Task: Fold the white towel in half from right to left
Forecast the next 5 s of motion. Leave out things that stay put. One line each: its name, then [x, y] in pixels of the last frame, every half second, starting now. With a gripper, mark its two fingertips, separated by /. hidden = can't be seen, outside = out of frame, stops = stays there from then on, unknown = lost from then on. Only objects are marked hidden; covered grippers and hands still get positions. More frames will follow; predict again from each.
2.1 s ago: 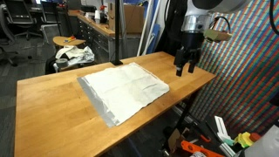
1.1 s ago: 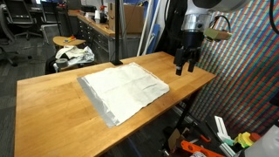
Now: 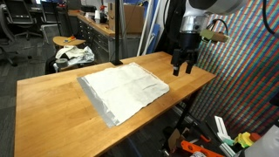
gripper: [188, 73]/[176, 75] [178, 73]/[166, 71] [176, 76]/[165, 74] [172, 80]/[163, 77] [170, 83]/[161, 81] [169, 86]/[161, 84] [170, 87]/[163, 85] [166, 88]/[160, 85] [163, 88]/[161, 87] [164, 88]/[163, 87] [165, 86]/[164, 86]

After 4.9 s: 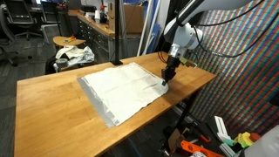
white towel: [125, 91] [124, 91] [124, 91] [123, 91] [123, 91] [122, 91] [121, 91] [120, 92] [119, 92] stops
gripper: [165, 86]/[164, 86] [164, 91]/[163, 91] [162, 92]/[161, 92] [160, 87]/[159, 87] [159, 87]/[158, 87] [156, 86]/[155, 87] [151, 86]/[150, 87] [147, 87]/[146, 87] [146, 89]/[144, 90] [140, 90]/[139, 91] [134, 92]/[133, 93]

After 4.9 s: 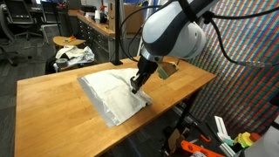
gripper: [135, 92]/[134, 93] [131, 95]/[129, 96] [129, 99]/[127, 100] [128, 103]/[125, 106] [131, 99]/[122, 108] [142, 91]/[132, 97] [147, 100]/[138, 106] [149, 104]/[140, 109] [150, 98]/[142, 101] [153, 83]/[145, 86] [145, 64]/[132, 63]

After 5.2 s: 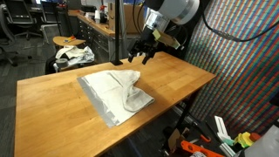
gripper: [143, 64]/[130, 62] [143, 64]/[130, 62] [143, 56]/[129, 58] [135, 61]/[122, 62] [139, 68]/[128, 69] [140, 71]/[129, 72] [140, 72]/[130, 73] [140, 73]/[130, 74] [137, 74]/[132, 75] [133, 74]/[131, 74] [126, 66]/[124, 66]

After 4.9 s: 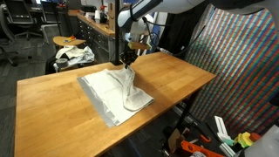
gripper: [128, 68]/[126, 69] [119, 63]/[117, 63] [106, 69]/[104, 69] [99, 74]/[96, 74] [94, 74]/[91, 74] [90, 72]/[87, 72] [86, 71]/[82, 71] [89, 67]/[75, 66] [110, 76]/[92, 76] [128, 97]/[113, 104] [129, 101]/[115, 109]

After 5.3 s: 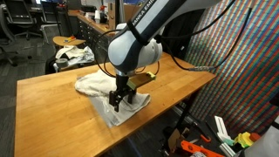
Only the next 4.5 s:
gripper: [129, 103]/[117, 111] [128, 106]/[123, 110] [127, 107]/[125, 108] [127, 106]/[126, 107] [126, 105]/[125, 106] [131, 98]/[126, 101] [132, 96]/[131, 97] [133, 97]/[132, 97] [129, 93]/[128, 94] [119, 95]/[118, 95]

